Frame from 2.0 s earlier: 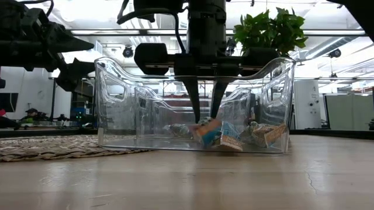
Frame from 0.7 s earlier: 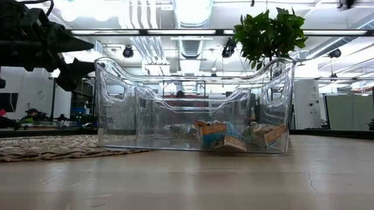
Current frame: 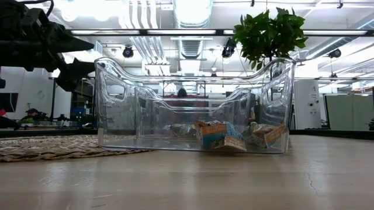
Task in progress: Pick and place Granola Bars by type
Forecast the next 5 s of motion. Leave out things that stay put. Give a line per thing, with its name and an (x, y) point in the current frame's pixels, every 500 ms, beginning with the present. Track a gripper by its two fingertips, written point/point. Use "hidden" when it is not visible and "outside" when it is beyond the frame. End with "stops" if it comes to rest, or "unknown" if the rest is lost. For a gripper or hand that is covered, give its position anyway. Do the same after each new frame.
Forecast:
white and orange granola bar: hidden hidden hidden hidden hidden hidden (333, 1) (232, 17) (188, 70) (177, 103) (177, 126)
right gripper: outside outside outside outside outside outside outside (227, 7)/(233, 8) (185, 62)/(192, 64) (177, 98)/(183, 98) (178, 120)/(184, 120)

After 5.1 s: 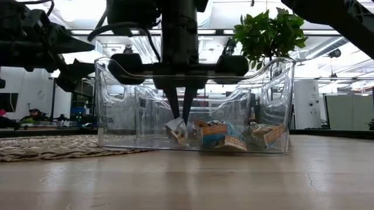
right gripper: (178, 124)/(185, 124) (192, 111)/(206, 111) (206, 99)/(226, 97) (220, 86)/(247, 83) outside outside outside outside outside outside outside

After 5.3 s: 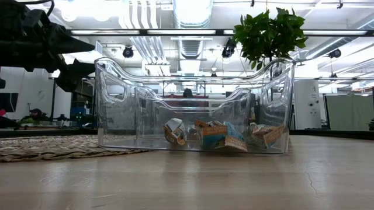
blue and orange granola bar: hidden hidden (275, 31) (207, 43) (169, 69) (159, 106) (153, 123) (150, 131) (151, 132) stops
right gripper: outside outside (271, 22)/(280, 25) (206, 34)/(214, 37) (169, 63)/(176, 66) (157, 98)/(164, 101) (148, 115)/(163, 117) (148, 106)/(170, 109) (164, 78)/(186, 82) (229, 64)/(240, 67) (304, 59)/(321, 51)

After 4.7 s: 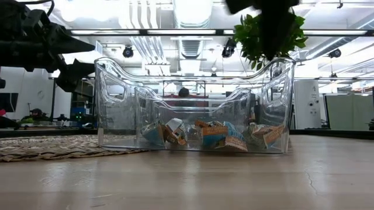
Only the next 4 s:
right gripper: (266, 57)/(271, 61) (329, 60)/(355, 44) (314, 64)/(331, 53) (299, 68)/(308, 61) (290, 65)/(294, 59) (289, 54)/(297, 44) (290, 51)/(301, 38) (290, 53)/(302, 39) (290, 54)/(302, 40)

